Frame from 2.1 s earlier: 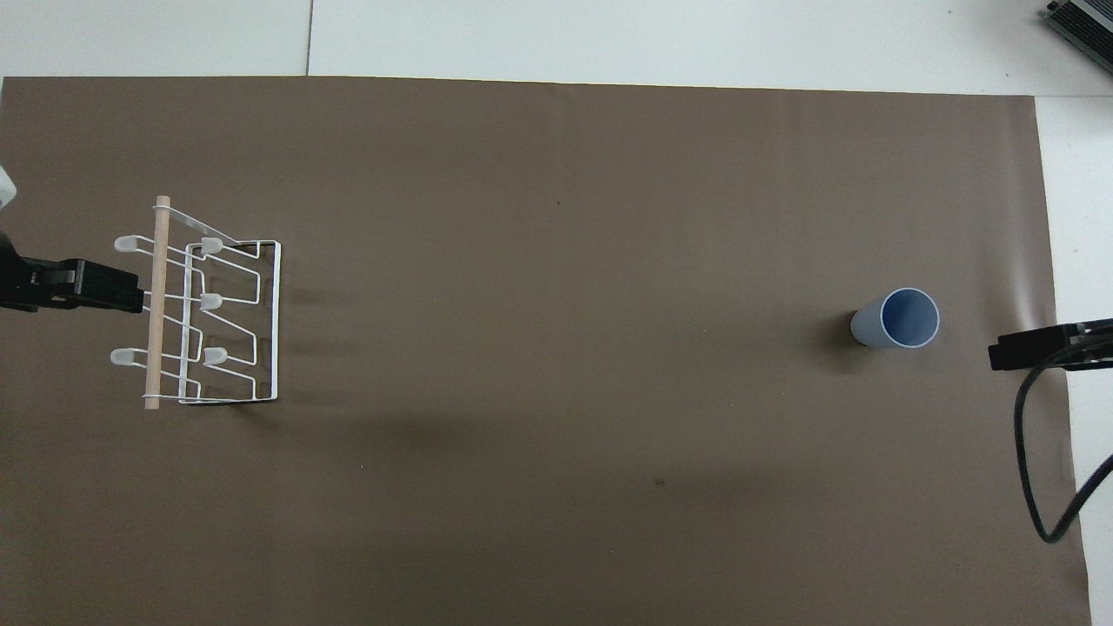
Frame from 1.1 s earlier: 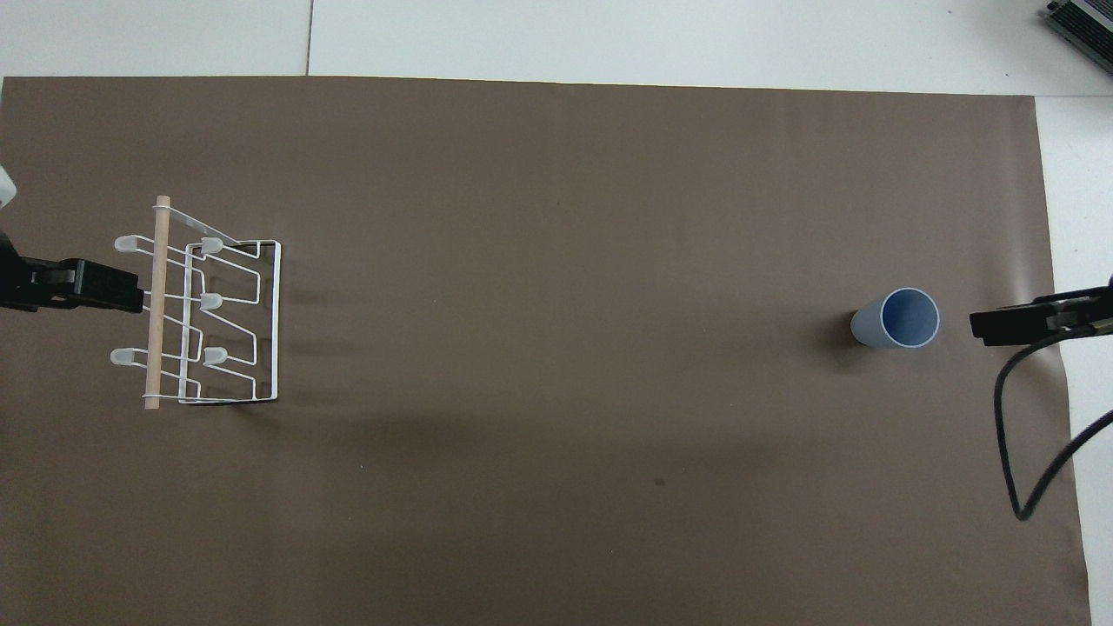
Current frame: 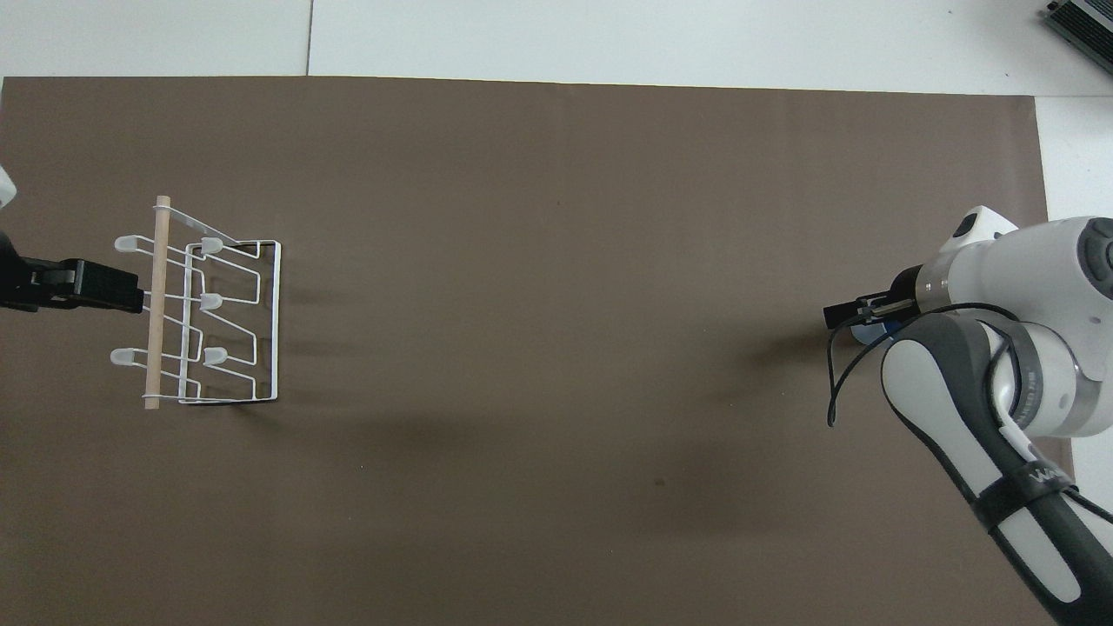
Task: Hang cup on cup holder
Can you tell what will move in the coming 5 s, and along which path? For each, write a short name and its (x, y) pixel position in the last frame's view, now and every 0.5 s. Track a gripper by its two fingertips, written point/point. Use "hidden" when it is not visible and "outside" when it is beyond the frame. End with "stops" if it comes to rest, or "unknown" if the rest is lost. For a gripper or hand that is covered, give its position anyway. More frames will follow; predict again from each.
blue plastic cup: (896, 320) (896, 320) (885, 316) (882, 313) (863, 303) (810, 280) (706, 282) (595, 278) (474, 284) (403, 289) (374, 277)
robot's left gripper: (132, 300)/(33, 300) (132, 300)/(33, 300) (132, 300)/(33, 300) (132, 300)/(33, 300) (132, 300)/(33, 300) (132, 300)/(33, 300) (135, 300)/(36, 300) (154, 296)/(67, 319) (202, 255)/(162, 343) (242, 249)/(243, 345) (255, 209)/(268, 310)
robot's right gripper: (890, 304)/(829, 317) (887, 314)/(833, 324) (863, 318)/(856, 320) (867, 317)/(864, 317) (859, 305)/(856, 306) (807, 282)/(804, 282) (708, 281)/(706, 281) (604, 274)/(602, 274) (472, 285)/(469, 284) (409, 288)/(406, 287) (385, 272)/(383, 271)

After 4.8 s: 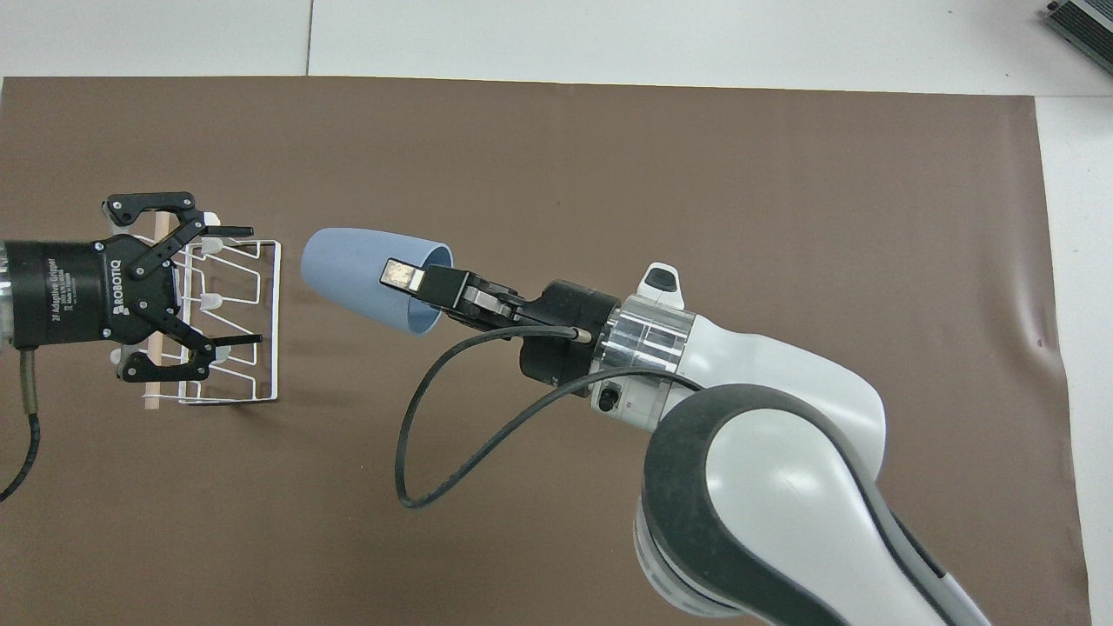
blue plastic cup: (377, 278) (370, 277) (374, 277) (388, 266) (396, 267) (396, 266) (374, 262) (312, 256) (246, 253) (215, 231) (188, 210)
robot's left gripper: (247, 233)/(256, 330) (265, 191)/(278, 295) (337, 200)/(339, 303) (355, 211)/(356, 294) (358, 217)/(357, 294) (362, 221)/(362, 294) (338, 220)/(336, 292) (290, 228)/(284, 292) (229, 227)/(221, 290) (182, 208)/(179, 272) (157, 167)/(165, 229)
robot's right gripper: (389, 274)/(387, 272) (385, 272)/(382, 271) (386, 272)/(383, 271) (399, 262)/(397, 261) (402, 265)/(399, 264) (416, 283)/(382, 263) (436, 290)/(385, 268) (511, 302)/(447, 325) (696, 308)/(638, 345) (868, 281)/(805, 314) (964, 299)/(886, 325)

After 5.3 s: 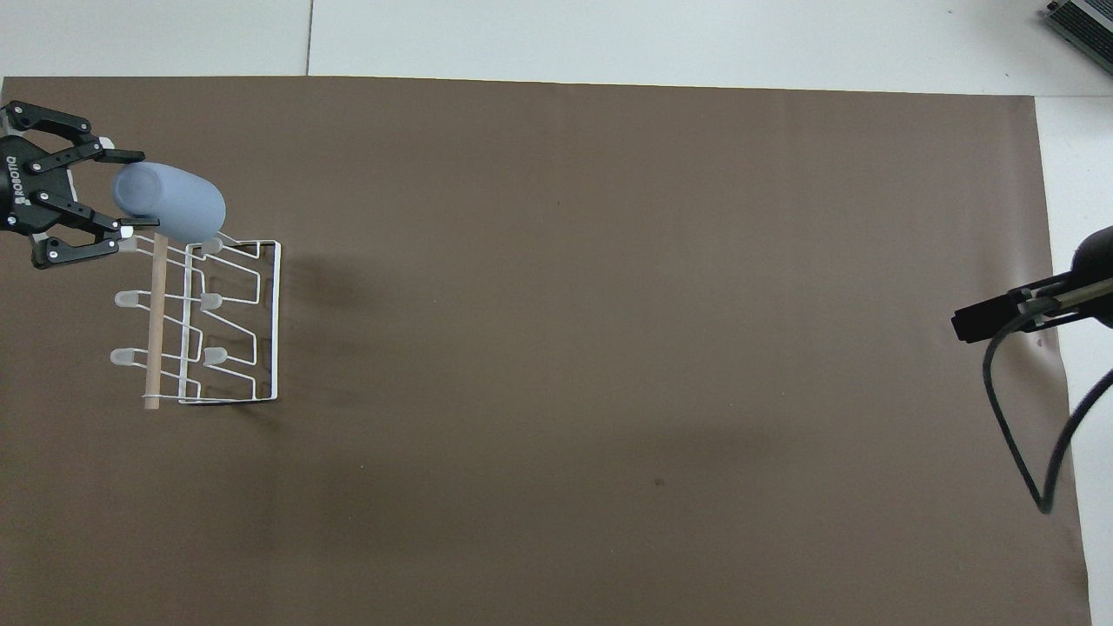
blue plastic cup: (170, 202) (190, 209) (200, 221) (213, 239) (229, 262) stops
robot's left gripper: (136, 159)/(150, 218) (158, 169)/(173, 224) (171, 181)/(187, 233) (165, 171)/(185, 246) (141, 165)/(130, 248) (100, 201)/(34, 255) (92, 249)/outside (90, 265)/outside (134, 286)/(34, 286) (122, 286)/(20, 286) (124, 287)/(23, 287)
robot's right gripper: (1057, 303)/(963, 328) (1071, 303)/(969, 322) (1057, 322)/(956, 334) stops

